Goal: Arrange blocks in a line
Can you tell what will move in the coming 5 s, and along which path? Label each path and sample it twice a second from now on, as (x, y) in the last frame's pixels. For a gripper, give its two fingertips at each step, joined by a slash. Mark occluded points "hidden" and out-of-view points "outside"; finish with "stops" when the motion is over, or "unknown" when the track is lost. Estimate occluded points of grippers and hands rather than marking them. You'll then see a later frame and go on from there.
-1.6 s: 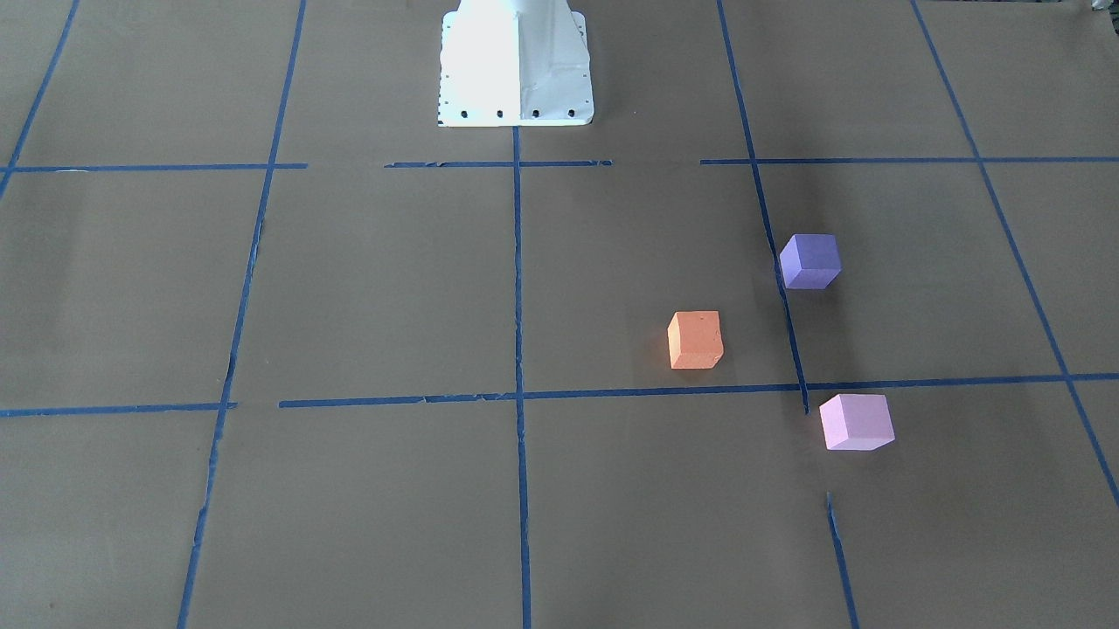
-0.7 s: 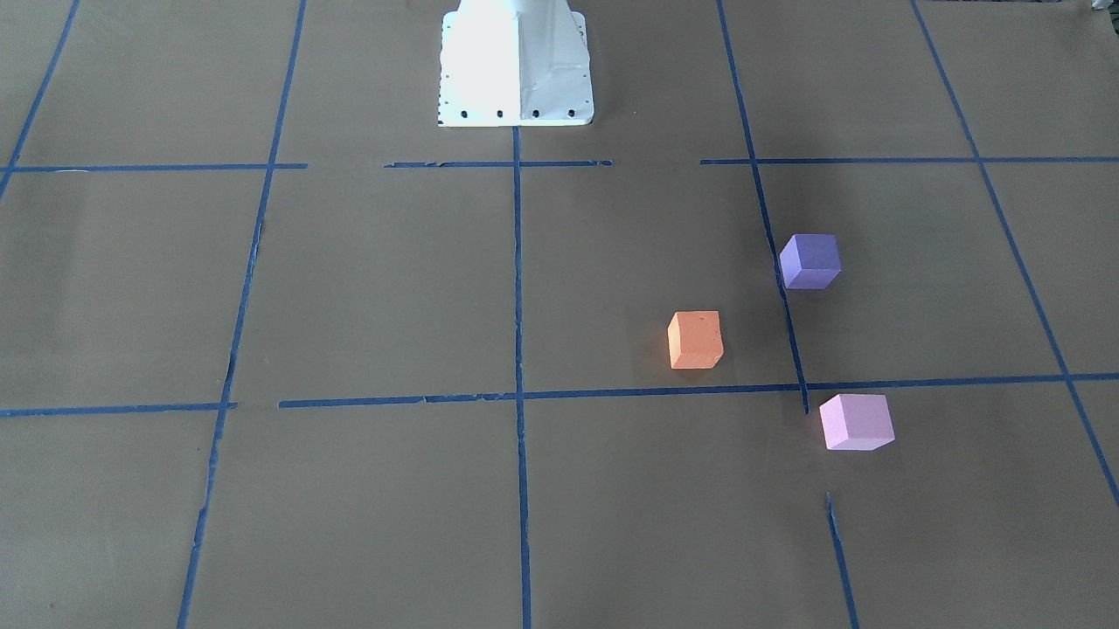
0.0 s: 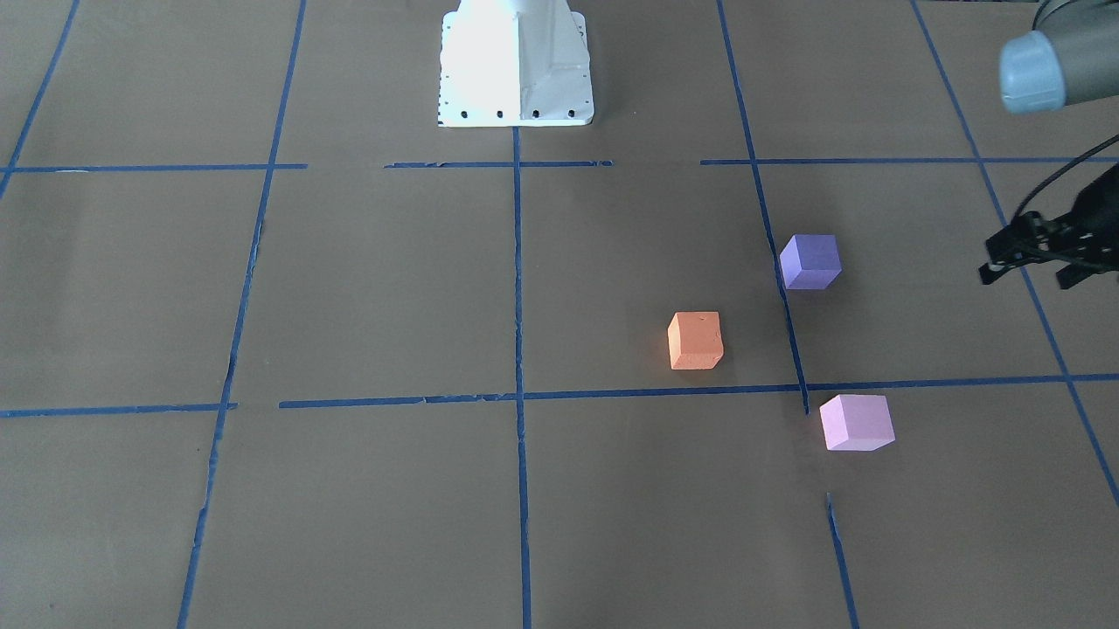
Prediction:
orange block: (696, 339) (696, 339) (696, 339) (696, 339) (696, 339) (696, 340) (696, 341) (701, 340) (708, 338) (720, 337) (776, 338)
robot's left gripper: (1054, 285)/(982, 279) (820, 299)/(750, 283) (757, 310)/(691, 298) (738, 325)/(674, 323) (730, 335)/(667, 333) (724, 339)/(664, 338) (725, 346)/(666, 346) (713, 346)/(660, 345) (704, 347)/(666, 347) (733, 336)/(695, 335) (841, 330)/(803, 328)

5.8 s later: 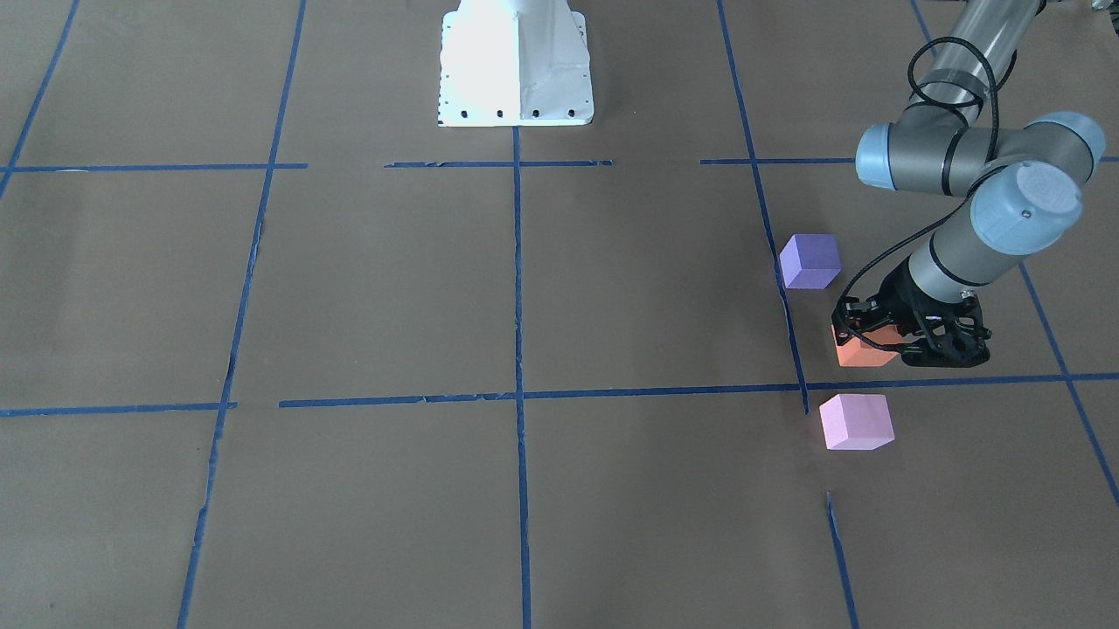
orange block: (864, 339) (849, 339) (836, 339) stops
robot's left gripper: (874, 344)/(837, 342) (856, 345)/(821, 343) (842, 347)/(808, 345) (835, 346)/(801, 345) (836, 344)/(803, 344) (838, 344)/(804, 343) (850, 343)/(799, 342) (858, 343)/(801, 341) (901, 330)/(841, 328) (970, 310)/(904, 312) outside/(1041, 300)

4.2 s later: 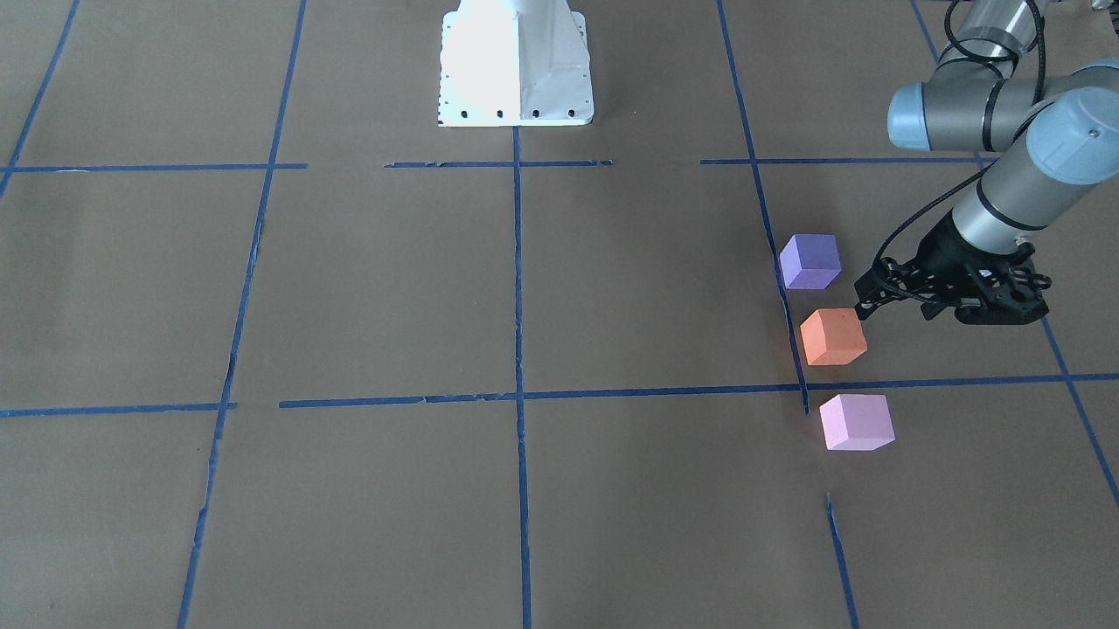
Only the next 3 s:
robot's left gripper: (918, 320)/(857, 318) (1014, 306)/(944, 308) outside/(1097, 293) outside outside outside outside

